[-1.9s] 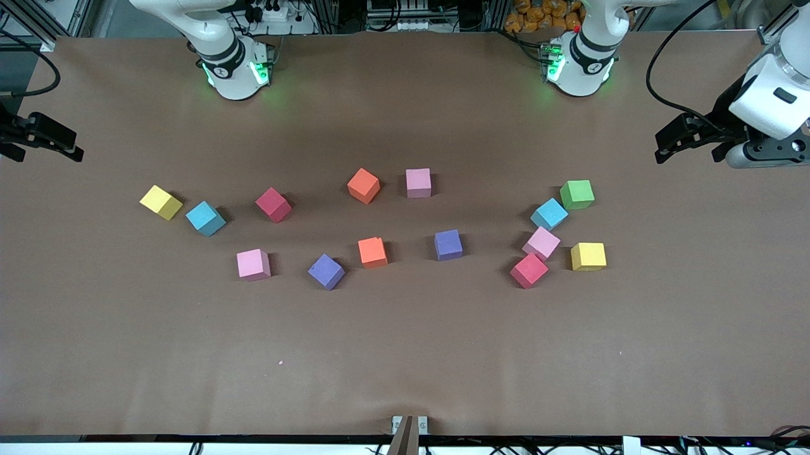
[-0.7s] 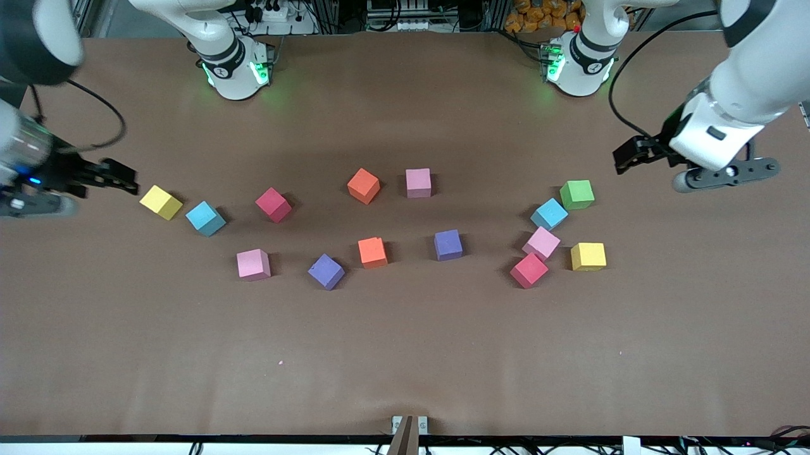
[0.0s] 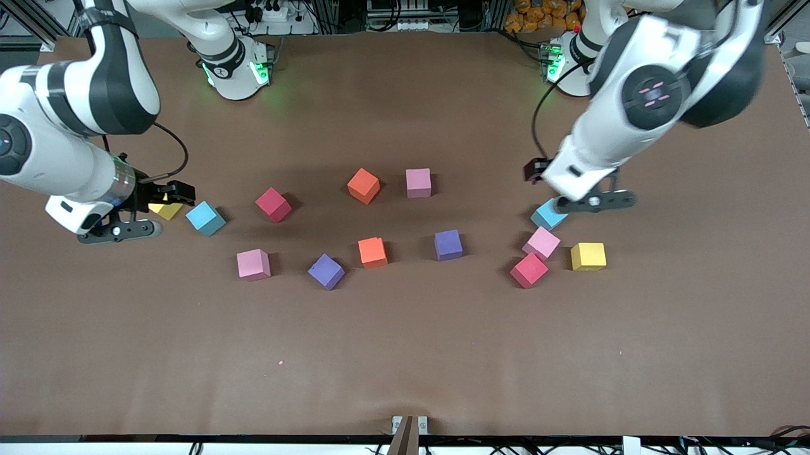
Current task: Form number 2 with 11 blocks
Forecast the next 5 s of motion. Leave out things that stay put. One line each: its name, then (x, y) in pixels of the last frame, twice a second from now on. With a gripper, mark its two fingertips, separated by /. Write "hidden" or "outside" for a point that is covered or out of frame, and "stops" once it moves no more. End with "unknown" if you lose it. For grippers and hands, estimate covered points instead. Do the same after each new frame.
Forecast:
robot's left gripper: (533, 181)/(577, 177) (474, 178)/(514, 178) (429, 177)/(464, 176) (409, 181)/(442, 176) (403, 182)/(434, 176) (403, 187)/(434, 183) (402, 181)/(422, 180) (387, 154)/(407, 154) (385, 144)/(404, 143) (387, 145)/(408, 145) (380, 147)/(411, 143)
robot's right gripper: (150, 208)/(192, 202) (192, 212)/(229, 202) (233, 196)/(267, 181) (243, 196)/(272, 177) (252, 200)/(279, 179) (258, 207)/(283, 185) (261, 213)/(285, 192) (257, 215)/(281, 195) (256, 215)/(280, 196) (261, 211)/(276, 198) (266, 205)/(281, 192)

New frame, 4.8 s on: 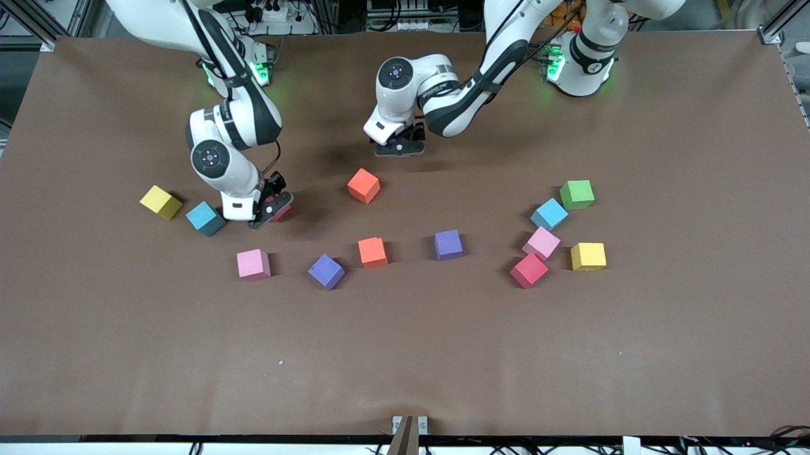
red cube: (275, 203) (288, 193) (310, 178) (332, 164) (351, 153) (369, 143) (374, 140) stops
robot's left gripper: (383, 145)/(411, 143) (382, 159)/(414, 152) (435, 217)/(467, 203) (461, 250)/(494, 236) (505, 270)/(539, 256) (530, 273)/(563, 258) (524, 271)/(556, 257) (521, 275)/(552, 260) (517, 277)/(547, 263) (516, 277)/(544, 263) (519, 280)/(535, 269)
robot's right gripper: (262, 208)/(278, 195) (274, 198)/(289, 183) (295, 187)/(305, 168) (329, 165)/(334, 146) (353, 149)/(355, 131) (361, 151)/(362, 134) (368, 149)/(369, 132) (370, 150)/(372, 133) (372, 151)/(374, 134) (373, 152)/(375, 133) (375, 155)/(379, 129)

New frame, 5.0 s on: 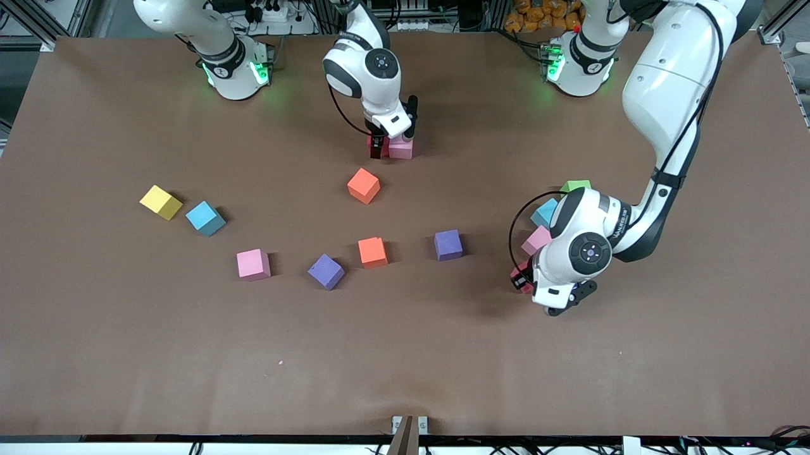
red cube: (528, 276) (507, 249) (477, 214) (447, 177) (437, 160) (433, 152) (430, 150) (427, 149) stops
robot's left gripper: (519, 279)/(535, 268) (501, 263)/(512, 246) (471, 217)/(478, 198) (440, 183)/(444, 164) (433, 165)/(435, 148) (431, 159)/(431, 142) (426, 155)/(426, 138) stops
robot's right gripper: (375, 155)/(379, 129) (375, 148)/(379, 120) (366, 166)/(375, 137) (336, 197)/(356, 171) (342, 200)/(363, 177) (352, 198)/(373, 176) (351, 200)/(373, 178) (352, 199)/(374, 177) (353, 198)/(375, 177) (352, 201)/(372, 181) (352, 203)/(367, 190)

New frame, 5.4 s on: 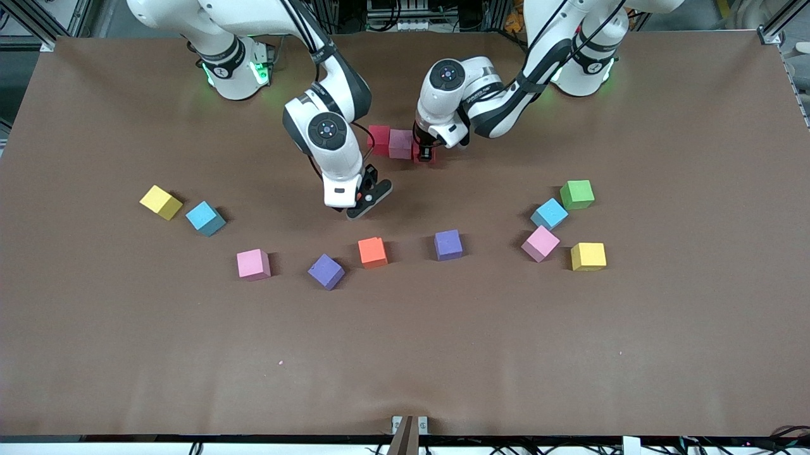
orange cube: hidden hidden (364, 191) (365, 190) (367, 187) hidden hidden (414, 176) (418, 172) (422, 166) (423, 165)
robot's left gripper: (421, 158)/(421, 141) (421, 157)/(421, 141) (420, 156)/(420, 140) (421, 161)/(421, 134) (421, 159)/(423, 131) (431, 171)/(437, 143) (464, 220)/(481, 192) (469, 251)/(498, 231) (445, 249)/(476, 235) (443, 246)/(475, 236) (437, 247)/(469, 236)
robot's right gripper: (349, 206)/(366, 193) (350, 206)/(366, 193) (350, 205)/(367, 193) (351, 204)/(368, 192) (358, 197)/(376, 188) (365, 192)/(384, 184) (380, 182)/(400, 177) (401, 178)/(421, 176) (410, 176)/(430, 174) (413, 169)/(433, 168) (414, 168)/(433, 167)

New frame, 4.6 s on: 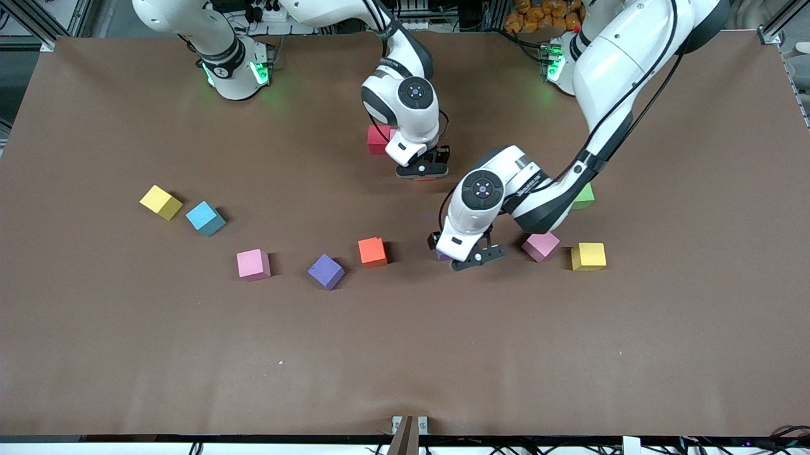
purple cube: (448, 245) hidden hidden hidden hidden hidden hidden hidden (427, 191) stops
robot's left gripper: (441, 246)/(473, 236) (437, 247)/(469, 237) (436, 250)/(468, 240) (435, 248)/(466, 238) (438, 246)/(457, 240) (437, 243)/(454, 238) (426, 216)/(444, 212) (421, 200)/(439, 197) (414, 190)/(432, 188) stops
robot's right gripper: (414, 168)/(433, 167) (414, 168)/(433, 167) (413, 166)/(435, 165) (406, 167)/(437, 166) (400, 167)/(432, 167) (380, 180)/(413, 178) (351, 203)/(385, 199) (317, 231)/(351, 226) (302, 257)/(335, 246) (318, 269)/(351, 257) (331, 263)/(364, 257)

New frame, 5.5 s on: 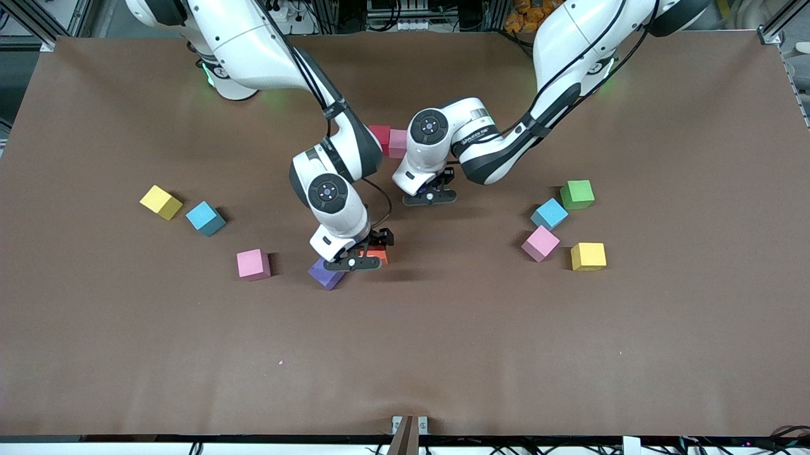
orange cube: (372, 252) (372, 252) (372, 252) (372, 252) (373, 252) (373, 252) (373, 240) (373, 223) (377, 202) (383, 200) (391, 196)
robot's left gripper: (416, 187)/(433, 186) (415, 186)/(435, 184) (409, 187)/(441, 185) (422, 200)/(456, 195) (477, 234)/(511, 226) (520, 253)/(552, 241) (526, 258)/(558, 245) (543, 260)/(572, 244) (535, 256)/(563, 240) (530, 254)/(557, 238) (532, 251)/(548, 240)
robot's right gripper: (349, 249)/(382, 247) (354, 246)/(387, 244) (356, 247)/(388, 247) (354, 252)/(387, 249) (354, 254)/(387, 249) (364, 255)/(384, 252) (367, 248)/(385, 240) (359, 225)/(376, 214) (360, 208)/(373, 193) (368, 208)/(376, 190) (385, 202)/(389, 184)

